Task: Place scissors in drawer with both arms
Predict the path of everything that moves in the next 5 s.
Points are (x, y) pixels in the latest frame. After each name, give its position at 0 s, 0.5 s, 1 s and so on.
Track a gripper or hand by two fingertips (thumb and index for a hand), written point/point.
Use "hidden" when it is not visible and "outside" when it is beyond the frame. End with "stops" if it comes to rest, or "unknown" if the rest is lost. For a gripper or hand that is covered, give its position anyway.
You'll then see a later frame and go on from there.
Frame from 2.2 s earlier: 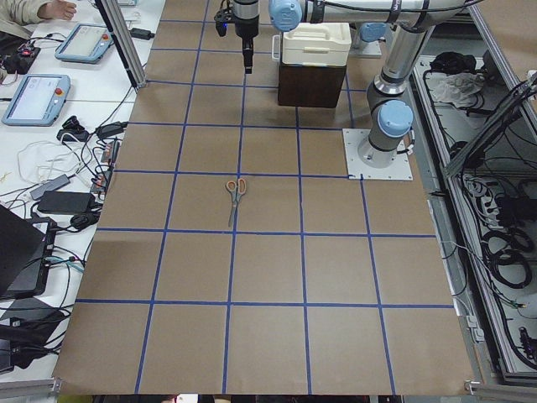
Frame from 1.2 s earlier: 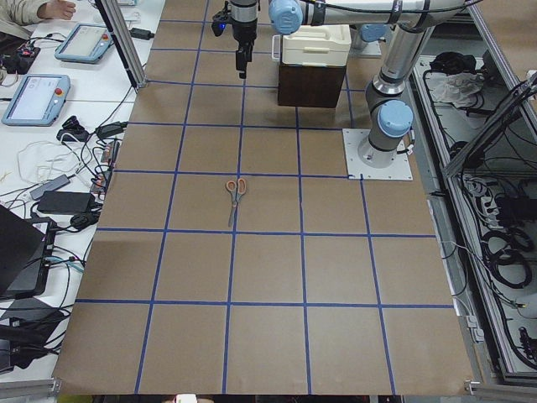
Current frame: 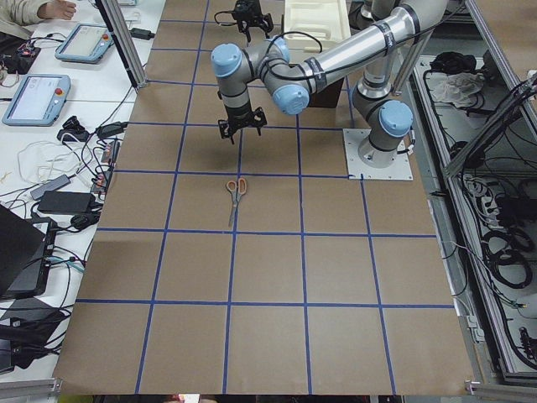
orange-handled scissors: (235, 199) (235, 199) (235, 199) (235, 199) (235, 199) (235, 199) (235, 199) (235, 199) (235, 199) (230, 199) (222, 192)
wooden drawer with white handle: (300, 55) (300, 55) (300, 55) (300, 55) (299, 55) (291, 55) (285, 55) (279, 55) (274, 55) (271, 55) (267, 55)
robot's left gripper: (234, 145)/(258, 137) (225, 173)/(248, 169) (219, 188)/(242, 185) (219, 190)/(241, 191) (224, 194)/(246, 196) (226, 197)/(247, 199) (228, 198)/(246, 199) (230, 199)/(244, 200) (233, 200)/(240, 201) (228, 199)/(236, 200) (222, 194)/(229, 195)
robot's right gripper: (269, 42)/(252, 43) (270, 43)/(254, 48) (276, 43)/(260, 50) (277, 44)/(263, 51) (276, 47)/(263, 53) (267, 51)/(258, 55) (259, 51)/(249, 54) (253, 53)/(244, 56) (248, 54)/(239, 57) (245, 55)/(236, 58) (241, 56)/(232, 59)

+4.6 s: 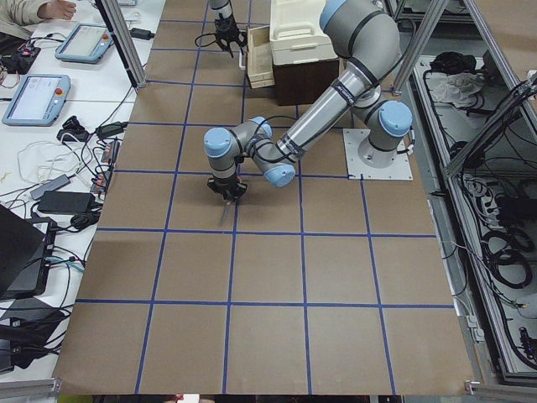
orange-handled scissors: (229, 199) (221, 191) (212, 183) (206, 173) (207, 156) (208, 142) (210, 134) (215, 120) (222, 97) (234, 69) (244, 57)
wooden drawer with white handle: (270, 55) (266, 55) (262, 55) (259, 54) stops
robot's left gripper: (227, 198)/(235, 199) (221, 193)/(229, 195) (211, 184)/(219, 186) (203, 172)/(212, 174) (205, 153)/(213, 156) (206, 143)/(214, 145) (208, 134)/(216, 136) (213, 122)/(221, 123) (219, 98)/(227, 99) (232, 70)/(240, 69) (245, 56)/(252, 55)
robot's right gripper: (244, 56)/(235, 58) (241, 56)/(231, 58) (238, 55)/(229, 57) (235, 55)/(226, 57) (234, 56)/(224, 57) (234, 53)/(224, 54) (237, 44)/(220, 46) (239, 17)/(219, 15) outside outside outside

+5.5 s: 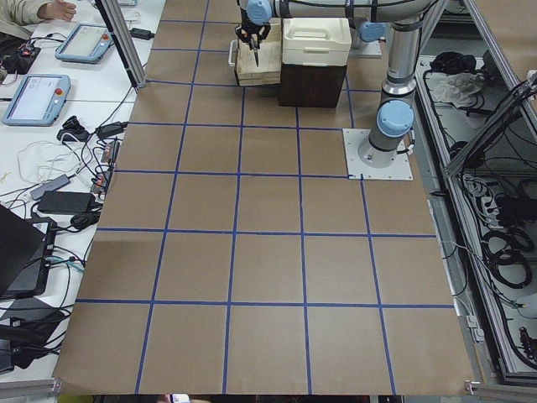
orange-handled scissors: (254, 46) (258, 45) (260, 46) (262, 49) (264, 53) stops
human hand: (69, 3)/(76, 8) (65, 1)/(73, 5) (26, 4)/(33, 12) (17, 5)/(23, 13) (17, 5)/(23, 13) (17, 5)/(23, 14) (24, 5)/(31, 13) (61, 3)/(68, 9) (64, 5)/(71, 12) (67, 7)/(74, 14) (69, 8)/(76, 14)
robot's left gripper: (252, 49)/(259, 48) (255, 49)/(262, 48) (257, 49)/(264, 48) (261, 53)/(268, 52) (263, 57)/(269, 56) (259, 50)/(274, 47) (253, 48)/(270, 44) (241, 59)/(258, 51) (240, 76)/(253, 62) (247, 79)/(252, 64) (253, 73)/(254, 57)

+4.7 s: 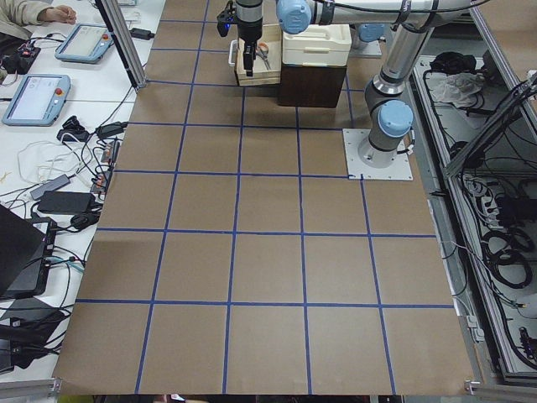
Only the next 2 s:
robot's left gripper: (250, 76)/(253, 61) (254, 71)/(255, 55) (255, 66)/(257, 49) stops

